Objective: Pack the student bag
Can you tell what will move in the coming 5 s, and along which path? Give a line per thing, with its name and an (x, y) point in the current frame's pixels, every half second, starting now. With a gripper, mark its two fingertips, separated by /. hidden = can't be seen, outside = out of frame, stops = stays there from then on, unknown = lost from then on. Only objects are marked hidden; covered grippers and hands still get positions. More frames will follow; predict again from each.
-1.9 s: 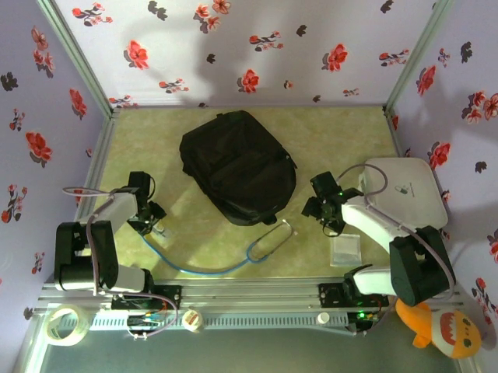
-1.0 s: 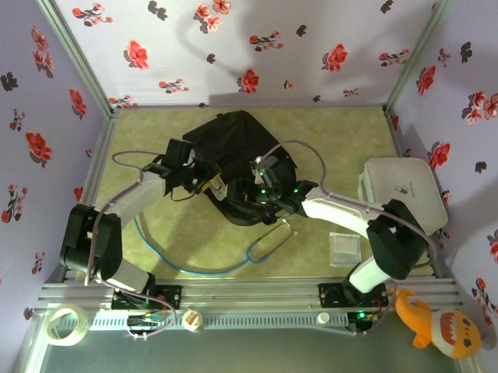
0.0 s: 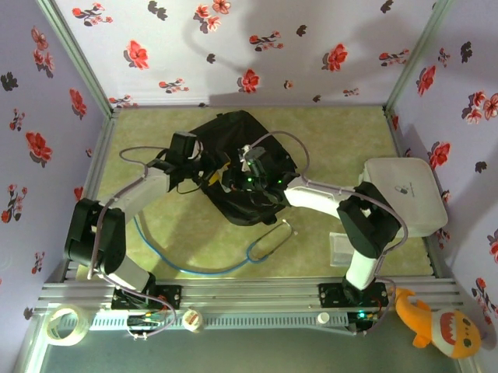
small translucent stationery case: (224, 176) (245, 172) (249, 172) (245, 172) (241, 172) (243, 178) (242, 174) (238, 170) (237, 171) hidden hidden
robot's left gripper: (218, 175)/(228, 162) (193, 166)/(204, 152) (213, 147)/(226, 145) (221, 157)/(223, 157) (222, 154)/(222, 154) (223, 155)/(223, 155) (224, 155)/(224, 155) (218, 153)/(218, 153) (216, 158)/(216, 158) stops
robot's right gripper: (223, 178)/(227, 179) (248, 173)/(251, 174) (253, 178)/(256, 179) (252, 180)/(255, 181) (242, 176)/(244, 178) (247, 186)/(249, 188) (241, 175)/(243, 177) (235, 164)/(238, 170) (247, 175)/(253, 179) (234, 167)/(236, 168) (239, 167)/(242, 168)

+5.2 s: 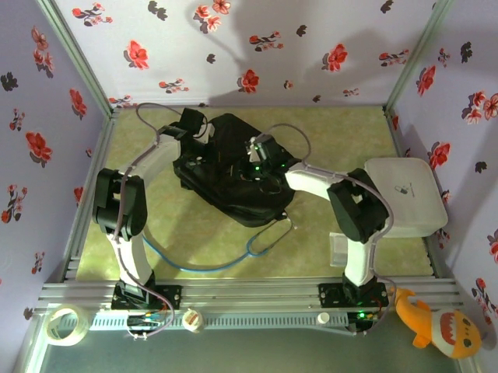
black backpack: (235, 170) (235, 170) (235, 170) (235, 170) (235, 170) (235, 170) (236, 170) (237, 170) (237, 168) (236, 163) (236, 160)
robot's left gripper: (217, 160)/(217, 160) (194, 157)/(205, 151) (180, 188)/(195, 176) (182, 190)/(195, 178) (185, 189)/(198, 177) (204, 185)/(213, 175) (215, 183)/(216, 182) (214, 183)/(214, 183) (213, 175)/(213, 175) (182, 144)/(198, 136) (121, 179)/(149, 166)
robot's right gripper: (233, 172)/(236, 173) (232, 170)/(240, 170) (215, 168)/(222, 166) (214, 179)/(221, 176) (220, 175)/(221, 175) (226, 171)/(226, 171) (230, 169)/(230, 169) (269, 142)/(269, 142) (282, 140)/(283, 140) (307, 134)/(335, 142) (334, 176)/(363, 181)

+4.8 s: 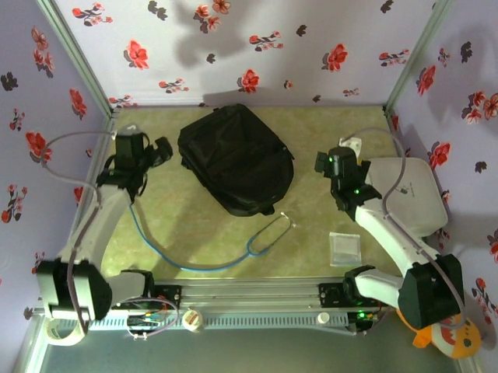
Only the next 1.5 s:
robot's left gripper: (136, 157)/(163, 144) (112, 201)/(139, 187) (130, 189)/(158, 183) (132, 181)/(159, 177)
robot's right gripper: (327, 155)/(357, 161) (341, 183)/(369, 189) (335, 175)/(363, 180) (331, 171)/(357, 175)

